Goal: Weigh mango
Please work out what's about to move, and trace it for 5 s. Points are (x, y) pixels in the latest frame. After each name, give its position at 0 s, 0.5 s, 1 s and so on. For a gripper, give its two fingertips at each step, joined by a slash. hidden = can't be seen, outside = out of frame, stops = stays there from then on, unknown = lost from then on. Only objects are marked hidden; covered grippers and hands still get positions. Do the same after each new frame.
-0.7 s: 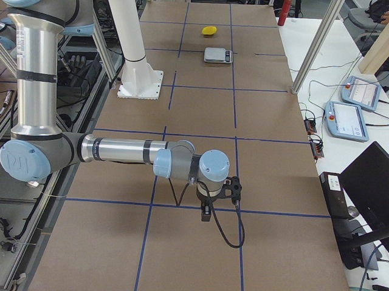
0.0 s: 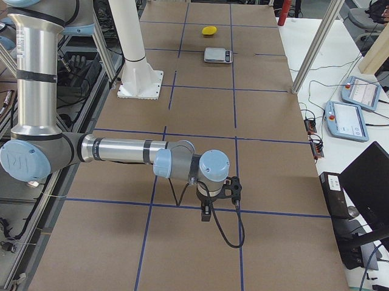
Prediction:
yellow mango: (209, 30) (209, 30) (209, 30) (209, 30) (209, 30) (209, 29) (209, 25) (212, 30) (217, 36) (219, 41) (218, 46)
right gripper: outside outside outside (215, 26)/(214, 21) (211, 32)/(211, 27) (209, 33)/(209, 28) (209, 28)/(209, 24) (213, 33)/(213, 28) (218, 39)/(218, 34) (220, 44)/(220, 39) (219, 49)/(219, 44)

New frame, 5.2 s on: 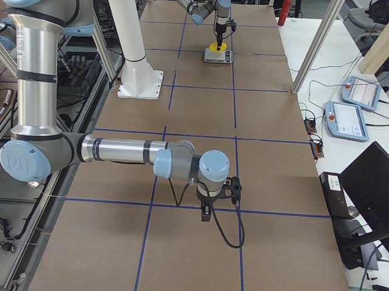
right gripper: (219, 50)/(219, 45) (219, 50)/(219, 45) (222, 38)/(222, 33) (227, 18)/(226, 13) outside outside outside outside outside outside outside

